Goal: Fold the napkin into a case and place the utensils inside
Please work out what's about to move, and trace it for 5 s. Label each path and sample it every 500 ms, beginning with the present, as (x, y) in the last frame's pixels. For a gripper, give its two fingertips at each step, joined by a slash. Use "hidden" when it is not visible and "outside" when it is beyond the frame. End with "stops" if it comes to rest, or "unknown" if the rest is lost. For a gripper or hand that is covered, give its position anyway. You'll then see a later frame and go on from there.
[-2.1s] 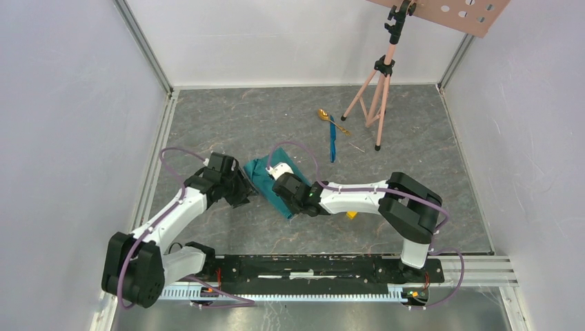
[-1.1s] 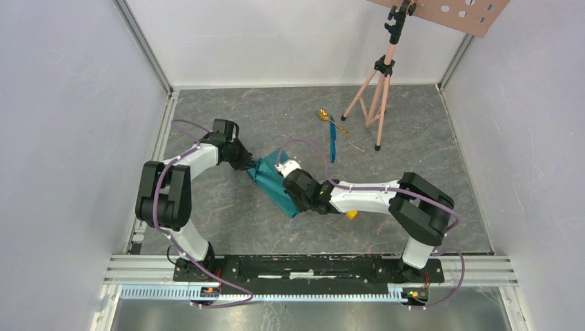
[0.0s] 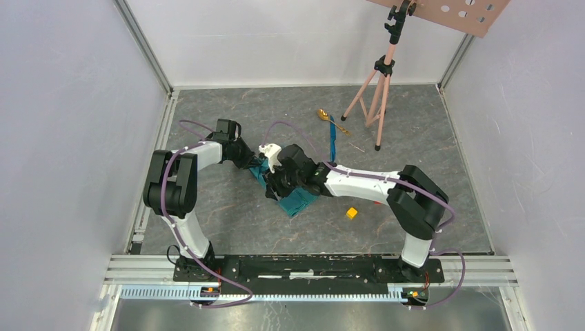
teal cloth napkin: (284, 181) (284, 181) (284, 181) (284, 181) (285, 182) (286, 188) (285, 195) stops
robot's left gripper: (259, 163)/(260, 163) (259, 163)/(260, 163) (259, 163)/(259, 163) (257, 157)/(265, 150) (256, 162)/(268, 154) (265, 189)/(278, 184) (294, 207)/(313, 206) (299, 217)/(315, 219) (300, 220)/(308, 222) (301, 218)/(301, 218) (302, 215)/(302, 215)
robot's right gripper: (267, 194)/(272, 189) (279, 212)/(283, 209) (292, 221)/(294, 218) (310, 181)/(322, 175) (314, 186)/(320, 183) (303, 216)/(305, 214) (338, 186)/(357, 184) (346, 196)/(365, 194) (341, 197)/(358, 194) (323, 198)/(339, 197) (308, 192)/(322, 198)

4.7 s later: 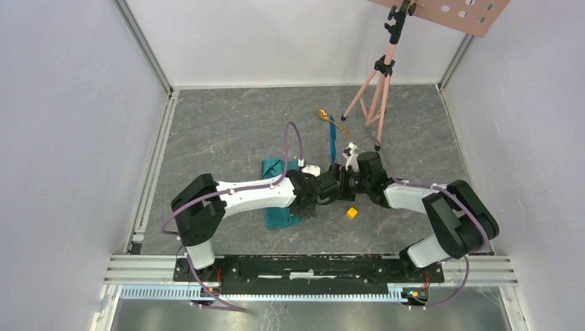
robot's left gripper: (302, 215)/(302, 215) (301, 215)/(301, 215) (300, 215)/(300, 215) (302, 215)/(302, 215) (302, 216)/(302, 216) (305, 216)/(318, 217) (279, 178)/(286, 174) (283, 180)/(284, 179) (284, 179)/(285, 178) (285, 179)/(285, 178) (273, 178)/(278, 173)
robot's right gripper: (314, 194)/(329, 197) (300, 193)/(313, 200) (296, 192)/(306, 199) (300, 187)/(307, 192) (299, 182)/(304, 186) (302, 180)/(302, 180) (300, 175)/(300, 175) (300, 172)/(300, 172) (291, 172)/(291, 172) (284, 179)/(284, 179) (283, 179)/(283, 179)

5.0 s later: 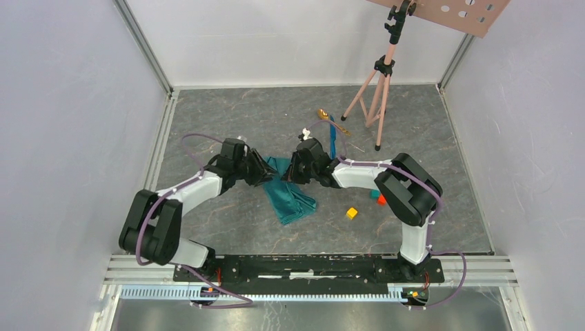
teal cloth napkin: (288, 191) (282, 190) (279, 189) stops
robot's left gripper: (272, 177)/(277, 172) (264, 189)/(268, 186) (267, 187)/(268, 186) (267, 187)/(268, 186) (267, 187)/(268, 186) (260, 194)/(268, 188) (269, 200)/(274, 197) (273, 200)/(274, 199) (273, 201)/(274, 200) (273, 201)/(274, 200) (264, 206)/(273, 199)
robot's right gripper: (283, 179)/(283, 179) (279, 176)/(279, 176) (274, 176)/(274, 176) (272, 180)/(272, 180) (270, 180)/(270, 180) (270, 179)/(270, 179) (269, 179)/(269, 179) (268, 174)/(282, 170) (277, 173)/(288, 174) (269, 163)/(271, 163) (250, 171)/(258, 170)

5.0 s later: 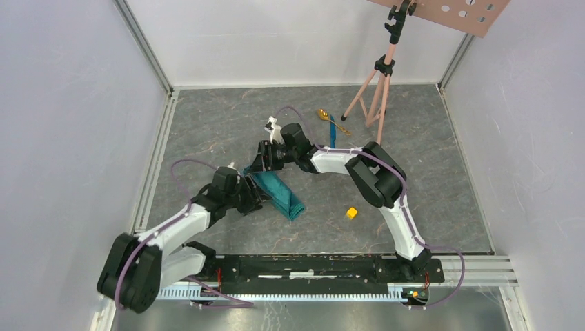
robot's left gripper: (262, 205)/(271, 198) (248, 185)/(257, 176) (255, 176)/(261, 169) (248, 170)/(258, 162) (215, 167)/(226, 155) (218, 181)/(228, 168) (219, 182)/(229, 169) (219, 182)/(229, 170) (219, 184)/(229, 171) (228, 189)/(238, 177) (244, 182)/(252, 179)
robot's right gripper: (250, 171)/(259, 169) (269, 172)/(276, 169) (282, 211)/(286, 207) (285, 209)/(292, 201) (250, 182)/(258, 170) (247, 179)/(254, 170) (249, 180)/(255, 172) (250, 181)/(255, 174) (253, 177)/(253, 177) (256, 174)/(256, 174) (266, 172)/(266, 172)

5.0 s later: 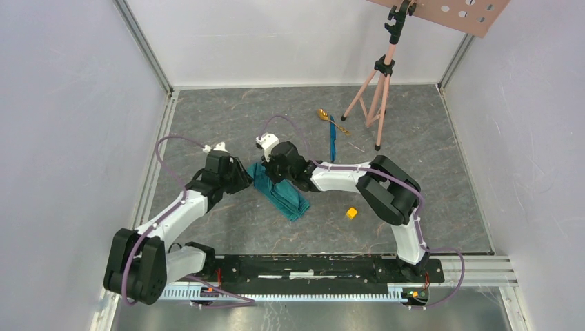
robot's left gripper: (244, 182)/(252, 179) (249, 175)/(254, 174) (251, 175)/(255, 174) (253, 173)/(253, 173) (253, 175)/(253, 175) (251, 174)/(251, 174) (249, 174)/(249, 174) (253, 174)/(253, 174) (253, 176)/(253, 176) (246, 178)/(251, 176) (243, 187)/(249, 181)
robot's right gripper: (266, 172)/(266, 172) (265, 173)/(265, 173) (266, 173)/(266, 173) (266, 173)/(266, 173) (261, 180)/(261, 180) (262, 177)/(262, 177) (260, 175)/(260, 175) (256, 178)/(256, 178) (257, 178)/(257, 178) stops

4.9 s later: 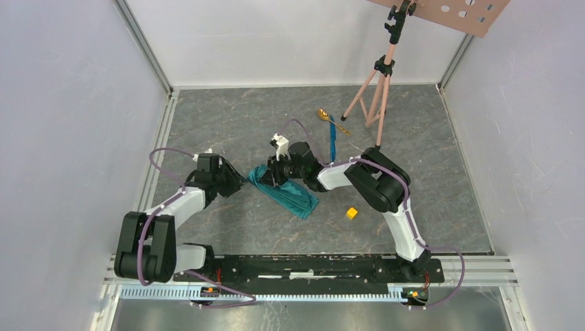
robot's left gripper: (240, 186)/(247, 181) (250, 183)/(254, 179) (249, 185)/(253, 181) (249, 185)/(253, 181) (250, 184)/(253, 180) (238, 189)/(242, 183) (242, 181)/(244, 177) (245, 178)/(247, 175) (240, 182)/(243, 177) (247, 174)/(248, 172) (242, 179)/(244, 176)
robot's right gripper: (260, 181)/(264, 178) (260, 179)/(265, 177) (261, 178)/(265, 177) (264, 179)/(265, 179) (254, 177)/(258, 174) (261, 178)/(266, 175) (256, 174)/(259, 173) (251, 174)/(254, 173) (256, 172)/(258, 171) (247, 169)/(247, 169) (256, 175)/(257, 174)

